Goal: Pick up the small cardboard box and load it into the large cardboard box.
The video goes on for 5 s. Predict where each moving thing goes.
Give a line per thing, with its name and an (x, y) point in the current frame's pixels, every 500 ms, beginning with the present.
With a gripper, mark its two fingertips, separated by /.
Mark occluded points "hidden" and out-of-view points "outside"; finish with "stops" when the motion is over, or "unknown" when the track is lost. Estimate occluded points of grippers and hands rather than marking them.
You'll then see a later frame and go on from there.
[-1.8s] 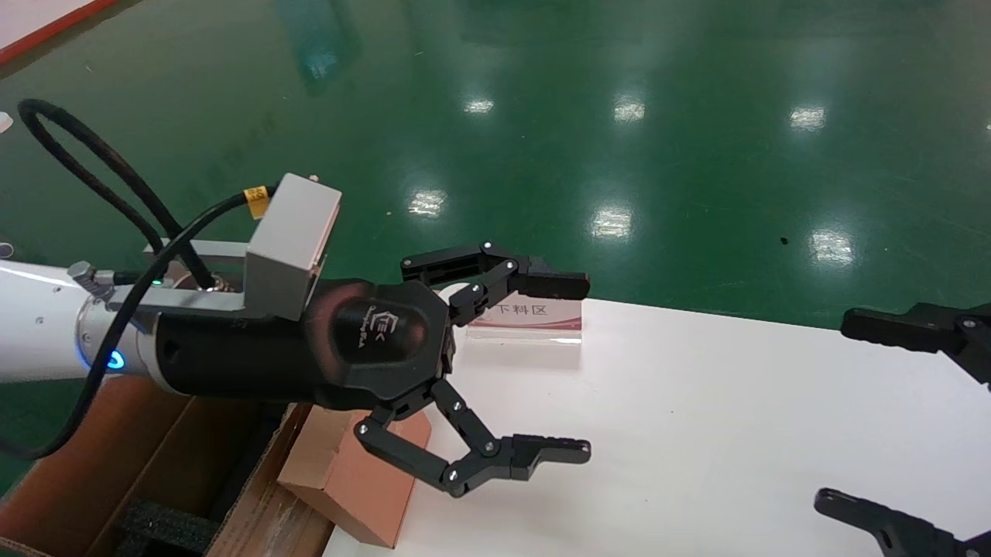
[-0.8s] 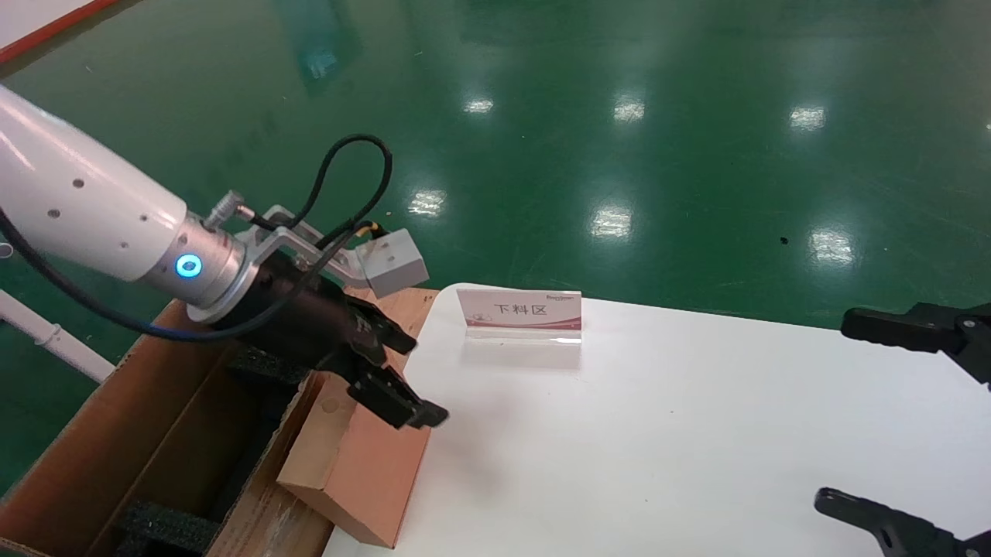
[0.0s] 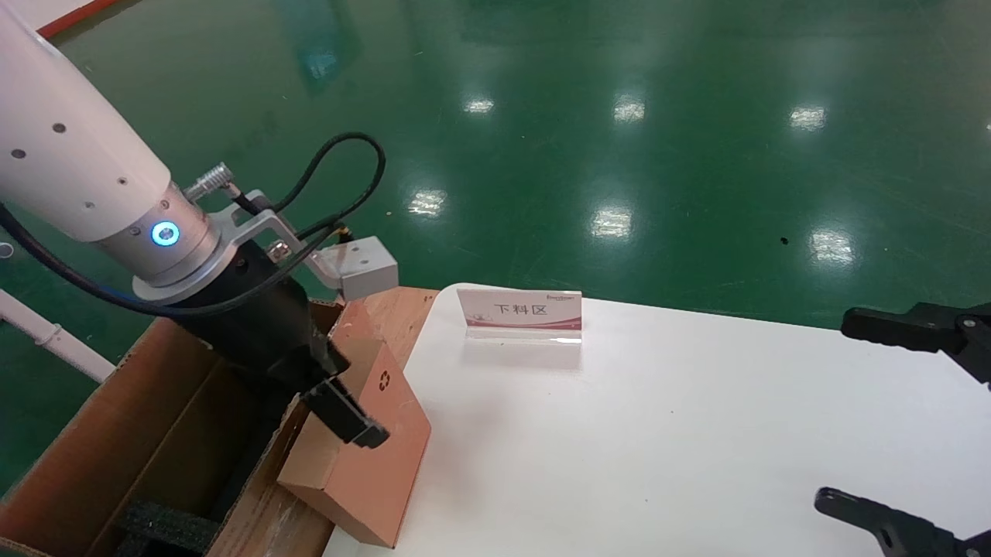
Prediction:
small cardboard box: (356, 441) (356, 441) (356, 441) (356, 441) (353, 440) (345, 442) (342, 344) (344, 178) (197, 270) (126, 344) (116, 376)
robot's left gripper: (393, 436)/(372, 375) (350, 448)/(323, 391) (361, 426)/(330, 376) (374, 422)/(344, 374) (373, 421)/(343, 374) (371, 418)/(347, 380) (370, 389)/(358, 371) (354, 201)/(341, 187) (229, 178)/(216, 162) (152, 299)/(139, 285) (137, 337)/(124, 325)
robot's right gripper: (826, 507)/(844, 320) (826, 507)/(844, 320) (826, 507)/(844, 320) (826, 507)/(844, 320) (825, 504)/(842, 321) (810, 479)/(826, 333) (794, 433)/(803, 362) (791, 404)/(794, 386) stops

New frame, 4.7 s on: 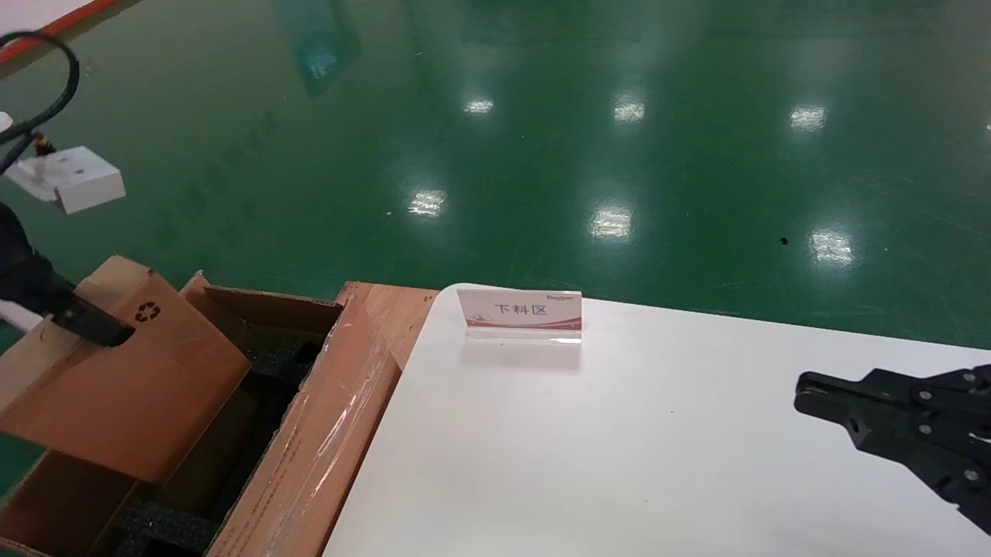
small cardboard box: (118, 370) (115, 381) (107, 403) (108, 409) (116, 402) (122, 389) (128, 397) (133, 406) (142, 416) (161, 432) (231, 473)
robot's left gripper: (141, 320)/(128, 306) (139, 343)/(126, 331) (138, 366)/(124, 355) (137, 372)/(123, 363) (142, 364)/(132, 356) (149, 348)/(140, 340) (158, 358)/(149, 351) (159, 372)/(150, 365) (161, 379)/(151, 371) (165, 382)/(144, 365) (214, 340)/(179, 312)
robot's right gripper: (792, 399)/(793, 390) (791, 414)/(796, 377) (799, 453)/(812, 348) (818, 493)/(835, 326) (826, 507)/(844, 320) stops

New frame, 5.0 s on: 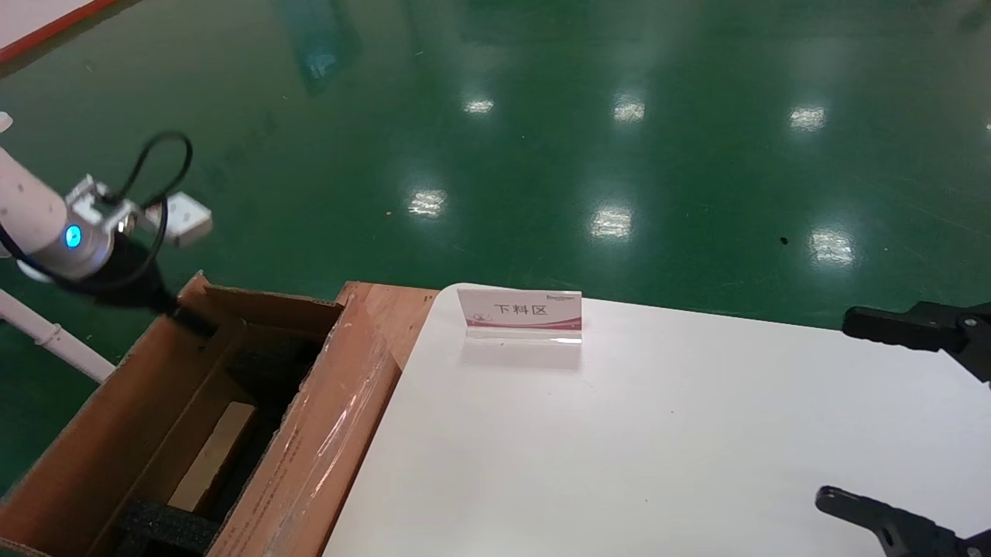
robot's left gripper: (214, 340)/(179, 312) (288, 254)/(247, 217) (385, 285)/(354, 242) (491, 349)/(469, 295) (573, 404)/(560, 325) (595, 443)/(594, 321) (584, 451)/(587, 315) stops

